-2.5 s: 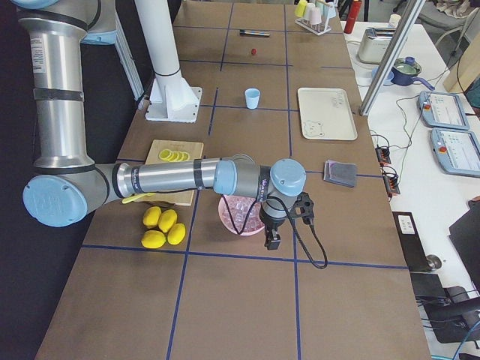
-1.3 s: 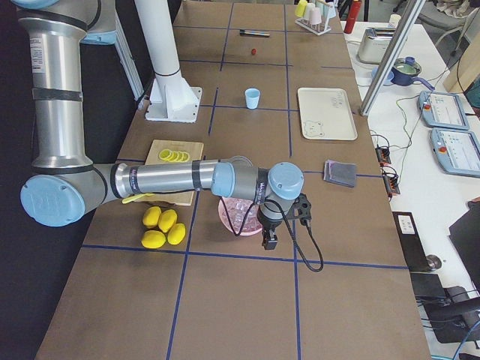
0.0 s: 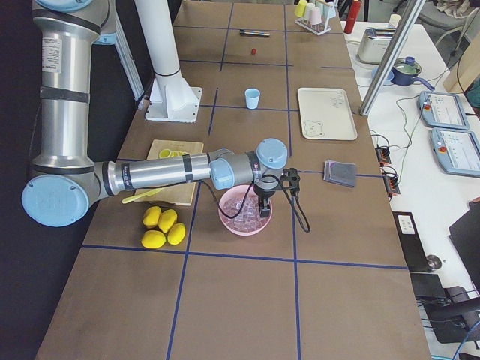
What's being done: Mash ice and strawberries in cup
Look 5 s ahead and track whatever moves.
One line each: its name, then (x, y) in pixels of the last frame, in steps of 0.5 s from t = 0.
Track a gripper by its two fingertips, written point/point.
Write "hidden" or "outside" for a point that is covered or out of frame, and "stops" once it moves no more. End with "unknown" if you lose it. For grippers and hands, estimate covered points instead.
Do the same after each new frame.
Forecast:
clear ice cube: (253, 221) (253, 221) (253, 221) (255, 217) (259, 207) (262, 177) (264, 129) (260, 111) (254, 97) (252, 92) hidden
robot's right gripper: (259, 192)/(261, 213) (253, 196)/(255, 217) (249, 200)/(251, 220) (248, 204)/(250, 219) (250, 206)/(250, 212) (263, 175)/(264, 181) (269, 121)/(268, 126) (254, 95)/(252, 100) (255, 89)/(253, 93) (256, 87)/(254, 92) (259, 81)/(254, 95)

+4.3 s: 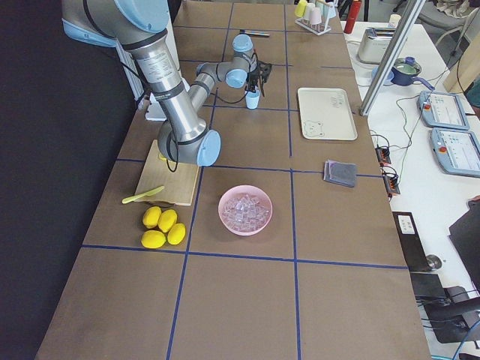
robot's right gripper: (255, 88)/(254, 92) (258, 84)/(254, 93) (264, 87)/(258, 102) (263, 126)/(259, 143) (250, 159)/(243, 177) (239, 180)/(230, 197) (240, 190)/(230, 207) (240, 195)/(230, 211) (239, 200)/(231, 213) (242, 202)/(234, 213) (240, 204)/(236, 210)

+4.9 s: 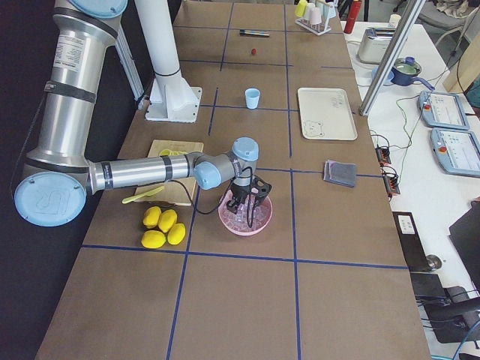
clear ice cube: (233, 211) (239, 185) (245, 156) (250, 128) (250, 112) (250, 96) hidden hidden hidden hidden hidden
robot's right gripper: (242, 203)/(235, 212) (240, 193)/(237, 197) (255, 142)/(252, 146) (246, 94)/(244, 97) (247, 86)/(246, 90) (253, 88)/(252, 91) (253, 86)/(249, 95) (261, 91)/(253, 106) (261, 124)/(256, 141) (261, 151)/(259, 170) (258, 182)/(256, 202)

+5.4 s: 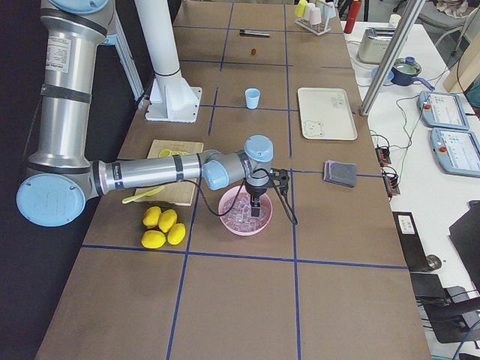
clear ice cube: (241, 221) (241, 221) (241, 221) (241, 221) (241, 221) (244, 204) (251, 171) (252, 134) (246, 96) (247, 93) (249, 91)
robot's right gripper: (254, 194)/(254, 214) (247, 197)/(247, 218) (242, 205)/(241, 224) (241, 208)/(240, 224) (240, 210)/(239, 222) (240, 213)/(240, 219) (249, 187)/(249, 193) (261, 131)/(259, 136) (253, 89)/(251, 93) (254, 78)/(252, 82) (254, 83)/(252, 86)

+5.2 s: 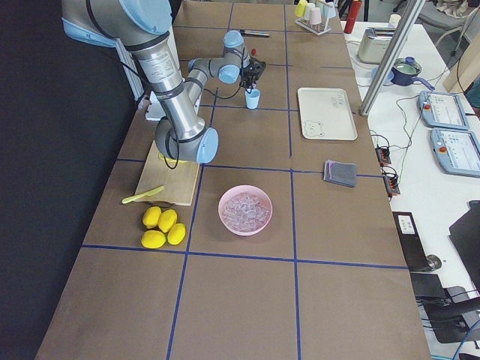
robot's left gripper: outside outside (263, 0)/(258, 4) (260, 23)/(257, 28) (258, 37)/(256, 44) (254, 45)/(253, 52) (254, 46)/(252, 54) (254, 47)/(252, 54) (256, 47)/(254, 54) (256, 49)/(255, 52) (257, 50)/(257, 53)
robot's right gripper: (254, 85)/(252, 88) (255, 87)/(250, 94) (260, 80)/(251, 94) (269, 97)/(262, 113) (271, 107)/(266, 123) stops

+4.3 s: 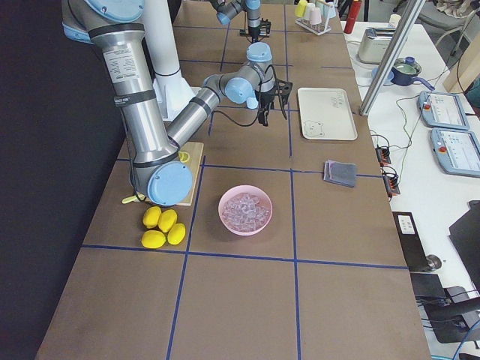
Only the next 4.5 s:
robot's left gripper: (256, 48)/(255, 53) (256, 50)/(256, 52) (260, 56)/(261, 58) (256, 73)/(257, 75) (255, 84)/(256, 86) (256, 87)/(258, 89) (257, 80)/(259, 86) (258, 56)/(257, 62) (268, 35)/(265, 42) (271, 33)/(269, 38)
robot's right gripper: (271, 109)/(266, 125) (271, 109)/(265, 125) (271, 109)/(265, 125) (268, 111)/(262, 127) (266, 114)/(260, 130) (265, 116)/(260, 132) (265, 119)/(260, 135) (269, 131)/(264, 148) (274, 144)/(271, 162) (273, 150)/(270, 169)

